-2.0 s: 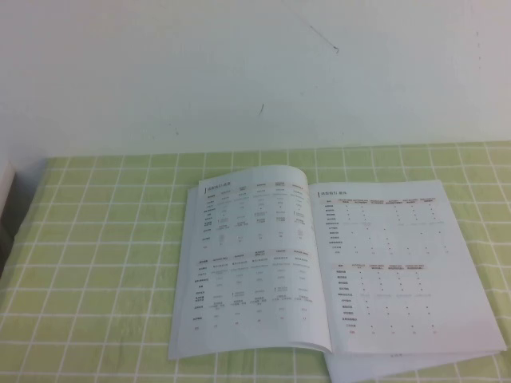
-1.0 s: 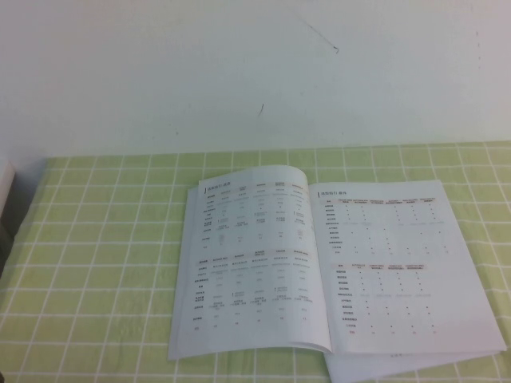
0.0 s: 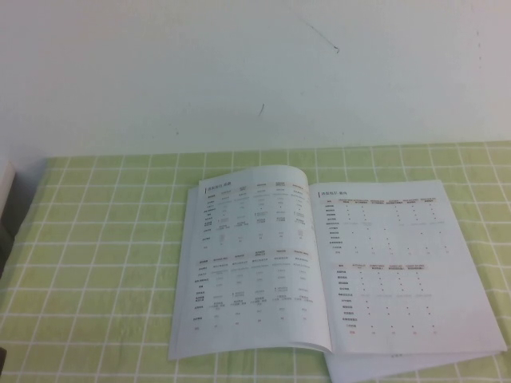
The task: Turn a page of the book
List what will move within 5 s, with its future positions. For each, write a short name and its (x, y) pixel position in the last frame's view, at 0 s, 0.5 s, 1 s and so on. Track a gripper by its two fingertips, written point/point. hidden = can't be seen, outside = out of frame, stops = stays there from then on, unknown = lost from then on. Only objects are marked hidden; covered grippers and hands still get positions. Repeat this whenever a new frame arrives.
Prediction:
robot's left gripper: outside outside (3, 349)/(4, 349) (22, 275)/(22, 275) (46, 266)/(47, 266) (52, 260)/(52, 260) (102, 226)/(103, 226) (220, 211)/(220, 212) (320, 226)/(320, 227) (310, 259)/(310, 259) (278, 263)/(278, 263)
robot's right gripper: outside outside outside outside outside outside outside outside (487, 248)/(487, 248) (457, 264)/(475, 249) (476, 240)/(506, 227)

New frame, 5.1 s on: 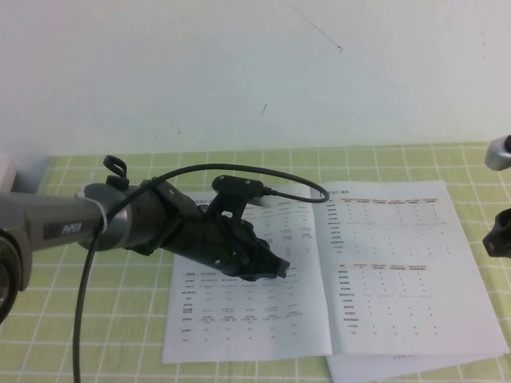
open white book with printed tables: (328, 272) (328, 272) (328, 272) (328, 272) (328, 272) (323, 271) (322, 271) (319, 269) (320, 268) (318, 268) (315, 269)
robot's left gripper: (278, 263)/(278, 263) (278, 263)/(278, 263) (279, 263)/(279, 263) (279, 264)/(279, 264) (279, 264)/(279, 264) (278, 264)/(279, 264) (275, 266)/(275, 267) (274, 254)/(274, 254) (329, 242)/(329, 242) (327, 271)/(327, 271) (327, 243)/(327, 243)
robot's right gripper: (488, 244)/outside (474, 278)/(505, 272) (460, 287)/(491, 283) (454, 289)/(484, 286) (452, 288)/(482, 286) (448, 275)/(477, 273) (448, 274)/(478, 271) (450, 265)/(479, 261) (450, 258)/(480, 254) stops

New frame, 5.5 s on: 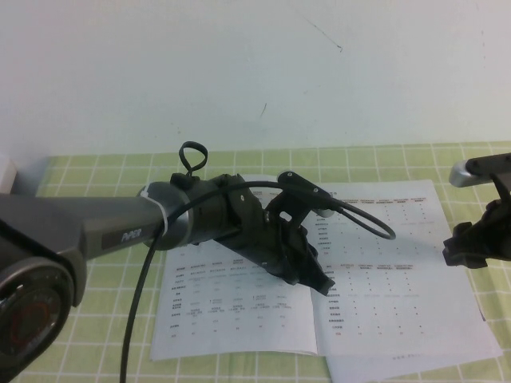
open white book with printed tables: (313, 269) (311, 269) (308, 269) (306, 271) (306, 272) (306, 272) (306, 272) (306, 272) (306, 272) (305, 272) (302, 270)
robot's left gripper: (316, 269)/(316, 269) (316, 258)/(316, 259) (313, 264)/(314, 264) (308, 272)/(308, 272) stops
robot's right gripper: (450, 258)/(478, 253) (450, 257)/(479, 252) (450, 257)/(479, 252) (450, 256)/(479, 251) (435, 262)/(463, 259) (426, 255)/(453, 252) (428, 265)/(453, 259) (432, 273)/(457, 266) (432, 277)/(458, 271) (427, 273)/(452, 269) (425, 268)/(451, 264)

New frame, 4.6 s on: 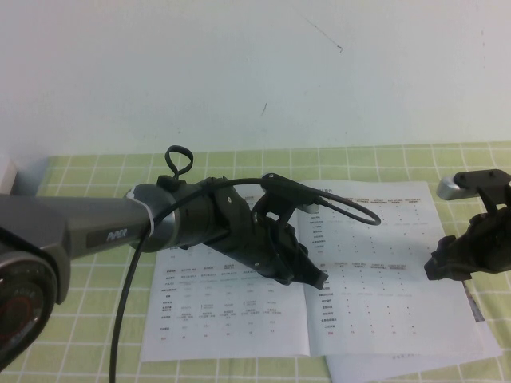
open white book with printed tables: (305, 272) (301, 270) (298, 267) (296, 266) (294, 268) (295, 270) (298, 272) (298, 272) (301, 273) (311, 276) (311, 274)
robot's left gripper: (307, 274)/(307, 274) (307, 274)/(307, 274) (306, 276)/(306, 276) (306, 276)/(306, 276) (306, 276)/(306, 276) (306, 276)/(306, 276) (306, 276)/(306, 276) (306, 275)/(306, 275) (311, 276)/(311, 276) (322, 274)/(322, 274) (280, 245)/(280, 245)
robot's right gripper: (427, 273)/(452, 269) (425, 268)/(451, 264) (416, 259)/(437, 256) (411, 253)/(431, 248) (403, 237)/(421, 230) (406, 232)/(421, 224) (381, 200)/(392, 192) (448, 194)/(453, 190) (465, 263)/(467, 262) (428, 262)/(451, 255) (430, 258)/(446, 253)

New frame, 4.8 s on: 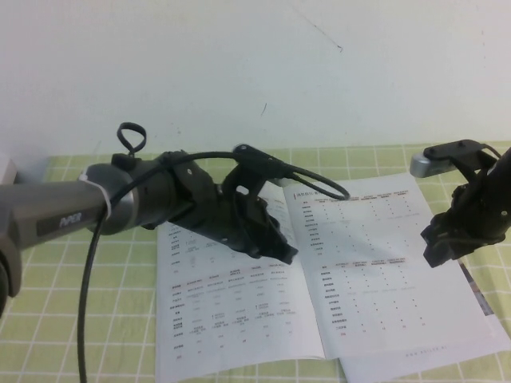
robot's left gripper: (291, 239)/(291, 239) (309, 251)/(309, 251) (307, 270)/(307, 270) stops
robot's right gripper: (429, 258)/(448, 253) (423, 262)/(443, 256) (422, 259)/(442, 253) (433, 269)/(454, 262) (436, 269)/(458, 263) (432, 267)/(454, 263) (426, 267)/(448, 262) (421, 260)/(441, 255) (416, 261)/(433, 257) (418, 265)/(435, 259) (432, 254)/(450, 246)

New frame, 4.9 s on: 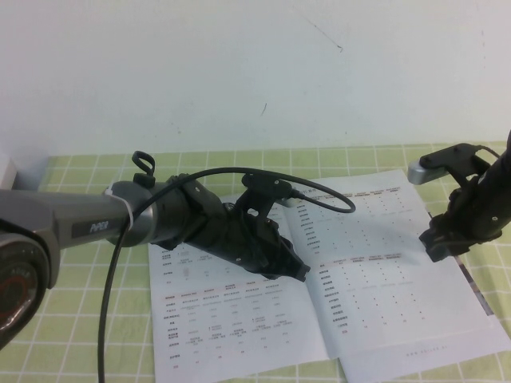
robot's right gripper: (432, 257)/(450, 249) (430, 260)/(448, 253) (429, 259)/(448, 254) (412, 257)/(431, 254) (399, 255)/(417, 253) (385, 251)/(401, 249) (441, 245)/(448, 242) (461, 258)/(462, 258) (430, 252)/(455, 244) (424, 253)/(449, 248) (424, 253)/(447, 248)

